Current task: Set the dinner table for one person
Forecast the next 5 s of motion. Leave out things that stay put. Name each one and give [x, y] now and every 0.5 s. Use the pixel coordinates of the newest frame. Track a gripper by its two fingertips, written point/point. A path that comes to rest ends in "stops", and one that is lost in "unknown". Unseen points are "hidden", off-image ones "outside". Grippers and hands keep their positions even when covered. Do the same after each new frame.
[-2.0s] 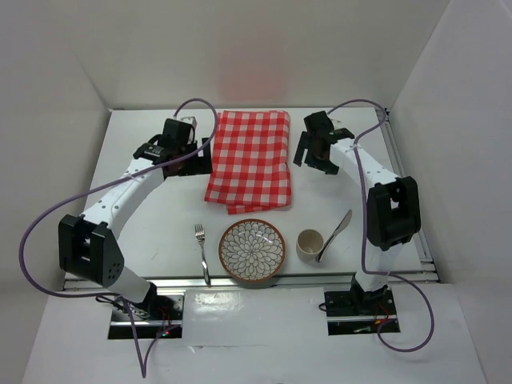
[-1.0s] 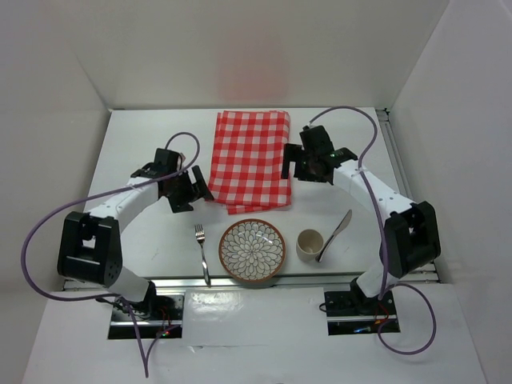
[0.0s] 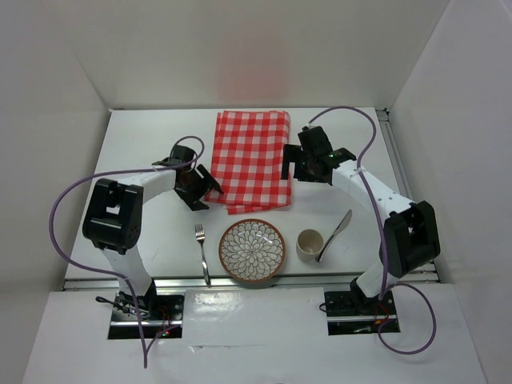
red checkered cloth: [250, 162] [253, 155] [252, 152] [250, 150] [248, 146] [249, 117] [244, 136] [240, 155] [238, 157] [237, 142] [234, 111]
robot's left gripper: [207, 207]/[221, 192] [216, 180]/[216, 180] [228, 138]/[228, 138] [234, 119]/[234, 119] [234, 116]/[234, 116] [204, 73]/[204, 73] [185, 151]/[185, 151] [182, 168]/[182, 168] [182, 176]/[182, 176] [180, 168]/[180, 168] [157, 98]/[157, 98]
robot's right gripper: [283, 176]/[309, 179] [282, 197]/[307, 199] [257, 203]/[280, 204] [249, 195]/[270, 203] [253, 188]/[254, 188] [302, 83]/[302, 83] [296, 165]/[321, 168] [302, 164]/[321, 177] [300, 191]/[312, 207] [304, 180]/[304, 180] [322, 92]/[322, 92]

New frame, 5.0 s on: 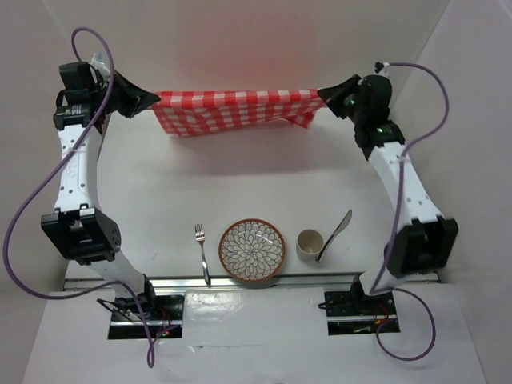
red checkered cloth: [234, 110] [256, 140] [247, 139] [246, 99] [248, 132] [249, 153] [249, 154] [249, 154] [249, 147] [252, 127] [236, 103]
robot's left gripper: [157, 98]/[157, 98] [153, 100]/[153, 100] [156, 79]/[156, 79] [157, 61]/[157, 61] [168, 140]/[169, 137] [159, 174]/[169, 160] [175, 173]/[186, 165] [161, 199]/[179, 185] [178, 196]/[183, 191] [176, 133]/[176, 133] [136, 77]/[136, 77]
robot's right gripper: [322, 92]/[322, 92] [347, 98]/[347, 98] [328, 79]/[328, 79] [326, 56]/[326, 56] [316, 149]/[320, 151] [317, 166]/[329, 176] [309, 164]/[318, 170] [311, 192]/[327, 207] [310, 192]/[317, 203] [319, 132]/[319, 132] [342, 75]/[342, 75]

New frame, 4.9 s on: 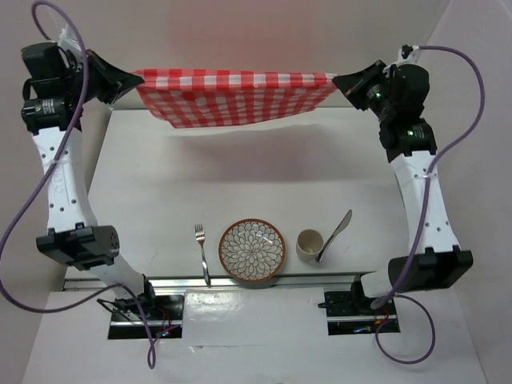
red checkered cloth: [234, 96] [246, 132] [244, 118] [242, 97] [247, 151] [248, 153] [248, 153] [247, 160] [246, 162] [245, 165] [245, 168]
robot's left gripper: [140, 79]/[140, 79] [143, 76]/[143, 76] [156, 63]/[156, 63] [159, 69]/[159, 69] [158, 175]/[168, 156] [183, 158]/[186, 155] [189, 185]/[191, 183] [184, 195]/[187, 194] [180, 196]/[183, 195] [178, 201]/[182, 199] [177, 207]/[181, 205]
robot's right gripper: [337, 79]/[337, 79] [345, 61]/[345, 61] [329, 55]/[329, 55] [333, 77]/[333, 77] [317, 176]/[333, 191] [322, 148]/[325, 151] [299, 181]/[301, 182] [297, 196]/[299, 197] [301, 194]/[303, 195] [303, 193]/[304, 194] [306, 198]/[308, 199]

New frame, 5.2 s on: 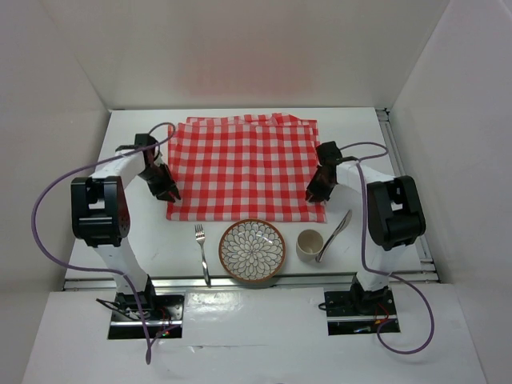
beige cup: [310, 245] [310, 245] [310, 245] [310, 245] [310, 245] [311, 230] [309, 189] [297, 131] [301, 126] [300, 132] [299, 131]
robot's left gripper: [173, 201]/[179, 197] [163, 164]/[172, 158] [178, 173]/[188, 169] [184, 175]/[194, 172] [186, 177]/[196, 173] [187, 177]/[197, 174] [189, 179]/[199, 175] [187, 173]/[198, 170] [187, 177]/[198, 173] [188, 180]/[199, 177] [190, 182]/[201, 178]
robot's right gripper: [307, 198]/[311, 200] [312, 167]/[334, 180] [319, 224]/[338, 238] [316, 237]/[332, 247] [316, 239]/[328, 247] [322, 241]/[323, 242] [328, 193]/[328, 193] [305, 127]/[305, 127] [315, 127]/[315, 127] [311, 135]/[312, 135] [298, 127]/[318, 134]

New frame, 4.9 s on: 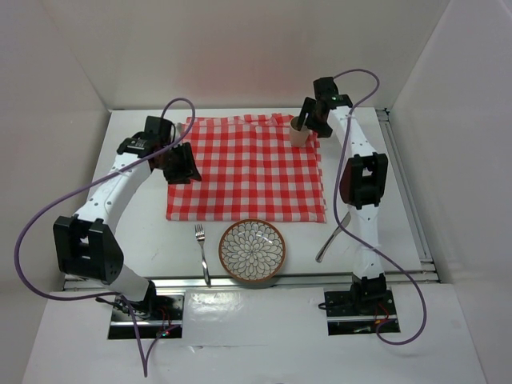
flower-patterned plate: [252, 250] [252, 250] [252, 250] [252, 250] [252, 249] [254, 236] [244, 179] [238, 168] [239, 167] [242, 163] [243, 166]
robot's left gripper: [189, 182]/[201, 178] [190, 182]/[202, 179] [185, 180]/[197, 176] [184, 182]/[197, 178] [184, 183]/[197, 179] [184, 182]/[197, 178] [177, 183]/[195, 176] [175, 213]/[197, 204] [178, 219]/[200, 210] [178, 222]/[201, 213] [182, 226]/[206, 217]
robot's right gripper: [299, 130]/[317, 136] [309, 104]/[334, 113] [285, 240]/[306, 244] [274, 250]/[291, 256] [273, 249]/[279, 251] [281, 236]/[283, 237] [269, 180]/[271, 181] [261, 171]/[262, 172] [261, 171]/[262, 171] [264, 167]/[265, 168] [257, 164]/[275, 176]

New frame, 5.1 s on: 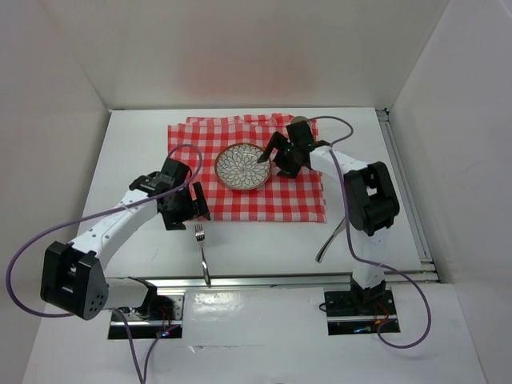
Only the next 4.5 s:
silver fork: [203, 254] [203, 254] [204, 254] [197, 230] [200, 181] [203, 171] stops
robot's left gripper: [185, 228]/[209, 218] [192, 252]/[208, 244] [204, 253]/[204, 253] [196, 231]/[196, 231] [202, 175]/[202, 175] [207, 171]/[207, 171] [203, 171]/[210, 171] [199, 155]/[207, 154] [192, 145]/[202, 144] [193, 146]/[203, 144]
robot's right gripper: [259, 161]/[278, 173] [279, 156]/[301, 166] [284, 164]/[306, 175] [287, 166]/[310, 177] [300, 177]/[325, 188] [309, 219]/[333, 232] [315, 236]/[333, 250] [316, 235]/[332, 248] [318, 238]/[331, 247] [320, 238]/[323, 240]

